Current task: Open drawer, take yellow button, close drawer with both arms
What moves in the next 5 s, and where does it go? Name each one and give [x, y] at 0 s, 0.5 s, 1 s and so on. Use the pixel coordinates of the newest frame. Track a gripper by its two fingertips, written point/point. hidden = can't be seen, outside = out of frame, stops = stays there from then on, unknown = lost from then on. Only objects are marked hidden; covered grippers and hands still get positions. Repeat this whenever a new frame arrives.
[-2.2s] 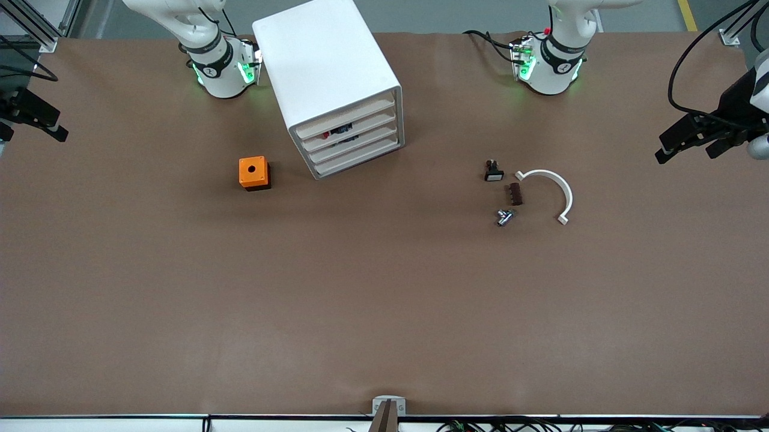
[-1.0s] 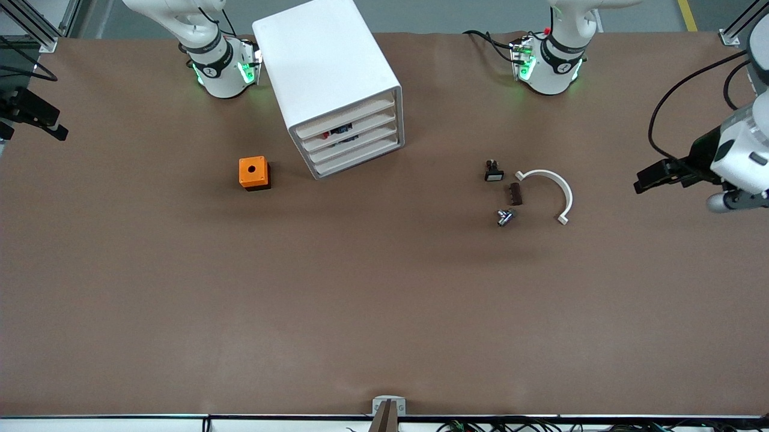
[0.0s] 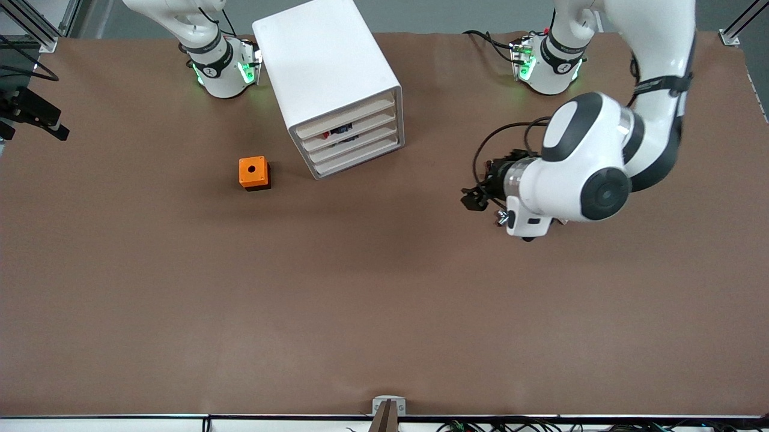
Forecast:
white top drawer: [327, 72] [327, 72] [327, 72] [327, 72] [327, 72] [327, 72] [337, 97] [350, 123] [356, 135] stops
yellow push button: hidden hidden hidden hidden hidden hidden [351, 115] [363, 137] [368, 149] stops
robot's left gripper: [466, 192]/[494, 164] [419, 172]/[431, 137] [392, 143]/[395, 115] [383, 122]/[385, 106] [371, 103]/[372, 93] [372, 99]/[372, 96] [379, 112]/[378, 110] [395, 139]/[395, 136] [403, 153]/[403, 148] [406, 176]/[413, 151] [414, 199]/[432, 167]
robot's right gripper: [15, 136]/[65, 136] [15, 136]/[65, 136] [16, 135]/[66, 135] [16, 134]/[67, 135] [16, 134]/[66, 135] [14, 132]/[63, 133] [15, 133]/[64, 134] [22, 150]/[70, 152] [31, 164]/[78, 166] [34, 175]/[80, 177] [38, 176]/[84, 179]

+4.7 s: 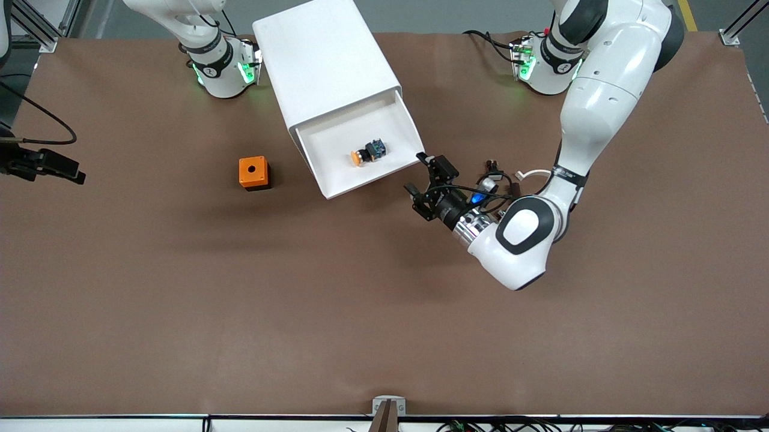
robot's left gripper: [406, 183]/[417, 155] [424, 204]/[446, 173] [453, 234]/[478, 206] [470, 258]/[498, 234] [479, 266]/[513, 248] [473, 263]/[509, 247] stops
robot's right gripper: [37, 177]/[82, 179] [44, 173]/[89, 177] [53, 170]/[97, 176] [83, 162]/[125, 170] [122, 146]/[161, 161] [178, 125]/[214, 147] [247, 115]/[278, 141] [307, 116]/[332, 143] [332, 121]/[354, 149] [342, 128]/[364, 156] [355, 133]/[375, 161]

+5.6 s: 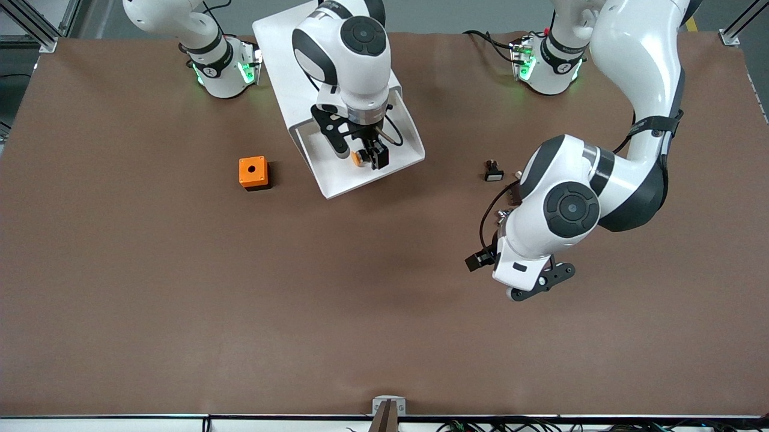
yellow push button: [369, 152] [369, 152] [369, 152] [370, 154] [360, 157] [328, 171] [267, 198] [207, 225] [161, 248] [137, 262] [133, 269]
robot's left gripper: [476, 263]/[511, 247] [476, 263]/[511, 247] [476, 263]/[511, 247] [476, 263]/[511, 247] [476, 263]/[511, 247] [476, 263]/[511, 247] [476, 263]/[512, 247] [461, 255]/[497, 240] [447, 247]/[483, 234] [419, 235]/[457, 226] [382, 219]/[419, 210]
robot's right gripper: [356, 138]/[375, 166] [359, 140]/[378, 167] [363, 142]/[378, 165] [367, 149]/[375, 161] [364, 152]/[373, 163] [327, 165]/[339, 176] [265, 196]/[279, 204] [202, 219]/[219, 224] [159, 245]/[176, 247] [133, 261]/[149, 261] [128, 271]/[143, 270]

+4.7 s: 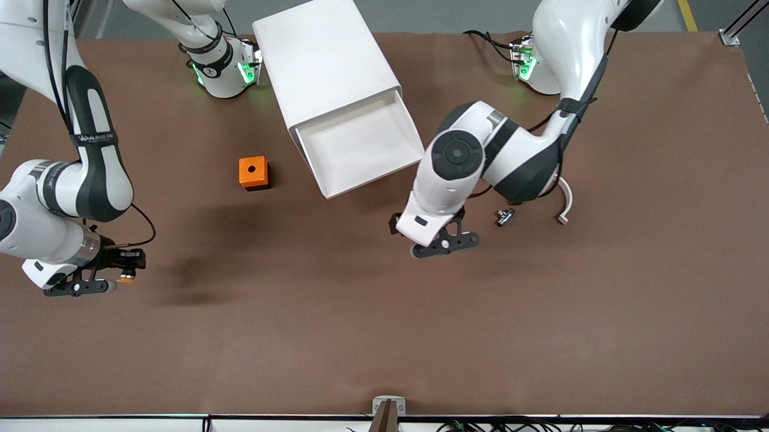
white top drawer: [357, 138] [357, 138] [352, 128] [346, 118] [341, 108] [333, 87] [328, 74] stops
yellow push button: [130, 266] [136, 270] [138, 272] [141, 273] [143, 275] stops
robot's left gripper: [401, 231]/[438, 223] [375, 212]/[411, 204] [361, 198]/[397, 191] [349, 181]/[384, 174] [340, 167]/[374, 160] [331, 153]/[365, 146] [325, 141]/[358, 134] [322, 134]/[355, 125] [325, 137]/[357, 127] [361, 185]/[395, 173] [458, 214]/[497, 202]
robot's right gripper: [126, 266]/[142, 265] [130, 271]/[145, 270] [133, 274]/[147, 272] [137, 275]/[151, 273] [138, 275]/[152, 273] [140, 275]/[153, 273] [130, 276]/[159, 273] [129, 277]/[161, 274] [131, 278]/[162, 275] [129, 275]/[161, 272] [107, 262]/[140, 260]

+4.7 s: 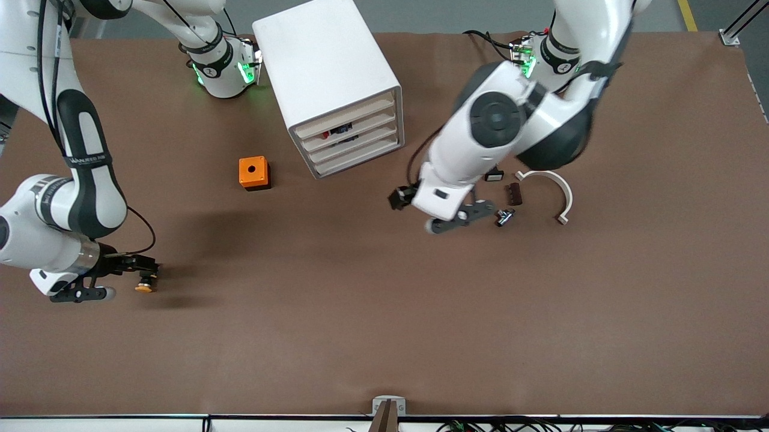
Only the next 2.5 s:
robot's left gripper: [397, 205]/[434, 192] [496, 215]/[537, 206] [574, 202]/[617, 197] [621, 178]/[665, 178] [634, 170]/[680, 169] [651, 169]/[699, 167]
robot's right gripper: [122, 271]/[154, 269] [94, 249]/[129, 248] [63, 226]/[103, 225] [47, 198]/[89, 199] [45, 192]/[88, 192] [42, 191]/[87, 191]

